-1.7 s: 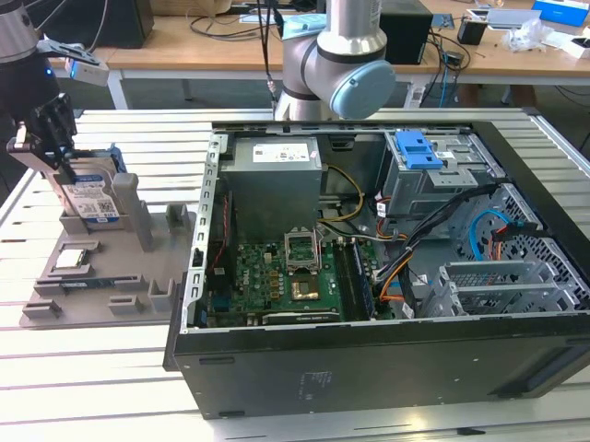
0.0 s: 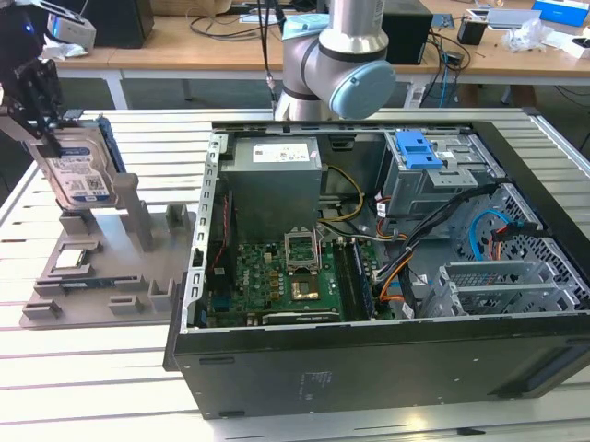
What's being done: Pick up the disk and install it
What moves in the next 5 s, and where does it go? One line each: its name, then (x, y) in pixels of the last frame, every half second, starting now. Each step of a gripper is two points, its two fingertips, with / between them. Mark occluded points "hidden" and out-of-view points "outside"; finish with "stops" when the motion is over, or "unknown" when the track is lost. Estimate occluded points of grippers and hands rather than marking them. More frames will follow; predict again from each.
hard disk in blue caddy: (80, 166) (75, 154) (70, 141) (65, 129) (60, 117) (54, 103) (48, 88) (42, 74) (37, 62) (33, 52) (29, 43)
black robot gripper: (51, 156)/(55, 148) (43, 142)/(48, 135) (35, 129)/(41, 122) (28, 116)/(33, 109) (20, 102)/(26, 96) outside outside outside outside outside outside

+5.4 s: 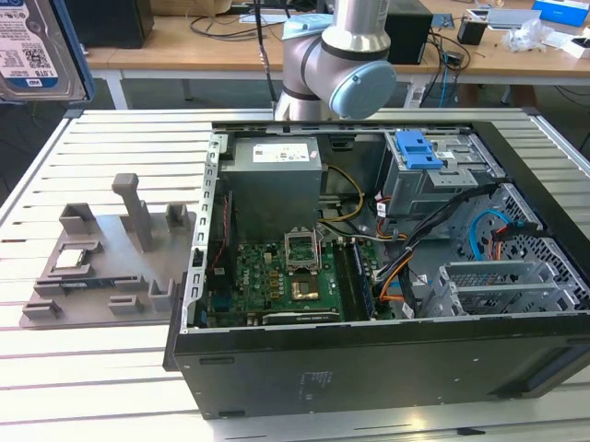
hard disk in blue caddy: (26, 35) (26, 34) (35, 33) (48, 33) (73, 33) (98, 33) (123, 33) (148, 33) (174, 33) (197, 33) (217, 33)
black robot gripper: outside outside outside outside outside outside (86, 7)/(89, 3) (115, 7)/(118, 3) (144, 7)/(147, 3) (170, 7)/(172, 3) (191, 8)/(193, 3)

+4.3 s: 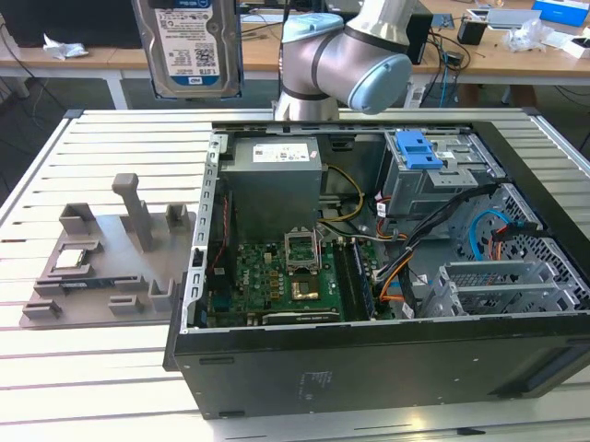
hard disk in blue caddy: (189, 33) (209, 33) (229, 33) (248, 32) (266, 32) (278, 33) (290, 35) (305, 38) (319, 41) (332, 43) (345, 44)
black robot gripper: (161, 7)/(164, 3) (183, 8)/(185, 3) (204, 8)/(206, 3) (226, 8)/(227, 3) (244, 9)/(245, 3) (257, 10)/(258, 4) (269, 12)/(270, 5) (286, 15)/(286, 8) (301, 17)/(301, 10) (314, 19)/(313, 12) (328, 21)/(327, 14)

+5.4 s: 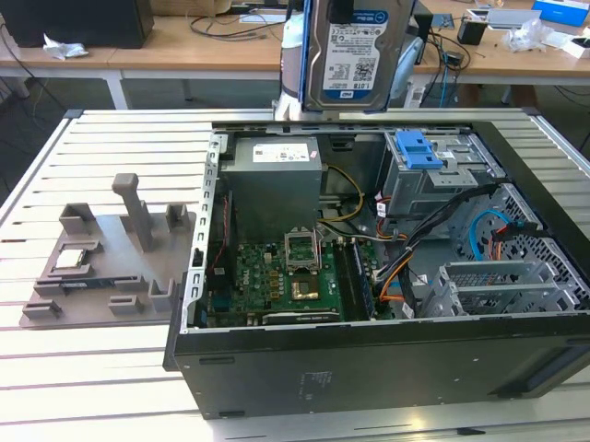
hard disk in blue caddy: (356, 46) (364, 49) (371, 55) (379, 64) (384, 68) (388, 72) (392, 75) (396, 79) (400, 82) (405, 87) (409, 93)
black robot gripper: (340, 23)/(338, 16) (349, 25)/(347, 18) (356, 32)/(354, 24) (363, 40)/(360, 31) (368, 44)/(365, 35) (372, 48)/(369, 39) (375, 51)/(372, 43) (378, 55)/(376, 46) (382, 58)/(379, 50) (386, 63)/(383, 55) (391, 70)/(388, 61)

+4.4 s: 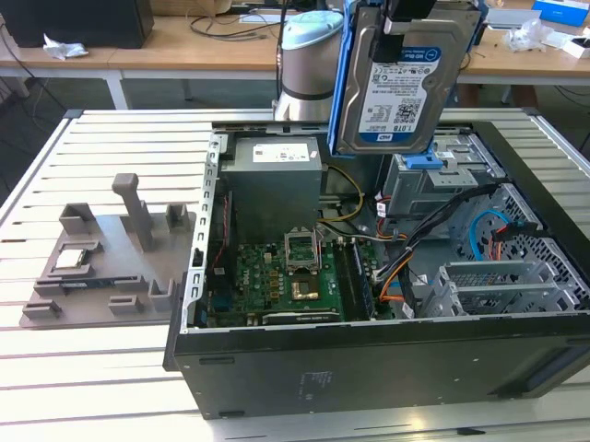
hard disk in blue caddy: (404, 86) (408, 92) (413, 98) (417, 104) (421, 110) (426, 117) (431, 124) (436, 131) (441, 139) (455, 146) (471, 153)
black robot gripper: (385, 62)/(383, 53) (390, 69)/(387, 60) (395, 76)/(391, 66) (399, 82)/(396, 73) (404, 89)/(400, 79) (409, 97)/(405, 87) (413, 106)/(409, 95) (418, 114)/(414, 103) (423, 123)/(419, 112) (440, 131)/(435, 120) (460, 139)/(455, 127)

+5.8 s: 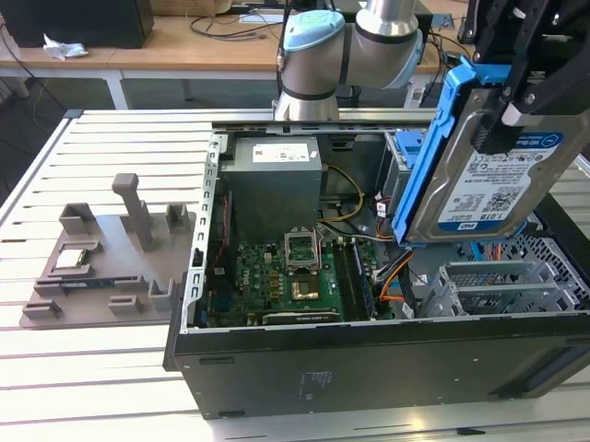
hard disk in blue caddy: (497, 165) (507, 173) (517, 182) (527, 192) (537, 196) (550, 199) (562, 201) (564, 205) (567, 209) (564, 212) (558, 215)
black robot gripper: (492, 152)/(486, 140) (504, 162)/(497, 150) (515, 172)/(509, 160) (526, 185)/(520, 172) (537, 189)/(530, 176) (552, 192)/(545, 179) (566, 194)/(558, 181) (568, 198)/(561, 185) (571, 202)/(563, 189) (568, 205)/(561, 192) (562, 208)/(555, 196)

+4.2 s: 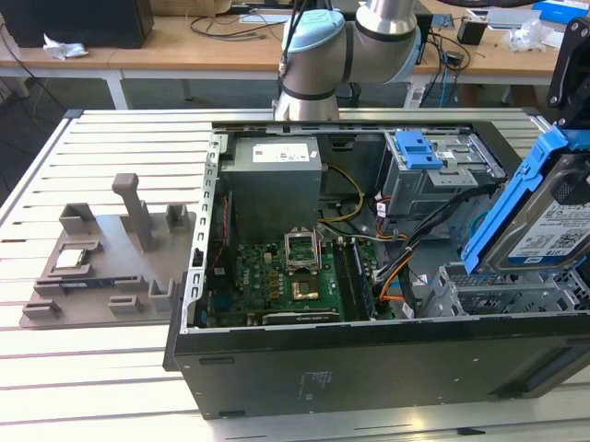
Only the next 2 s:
hard disk in blue caddy: (568, 210) (562, 213) (556, 217) (550, 220) (544, 223)
black robot gripper: (572, 203)/(564, 191) (565, 207)/(558, 194) (559, 210)/(552, 197) (553, 213)/(546, 200) (547, 216)/(541, 203)

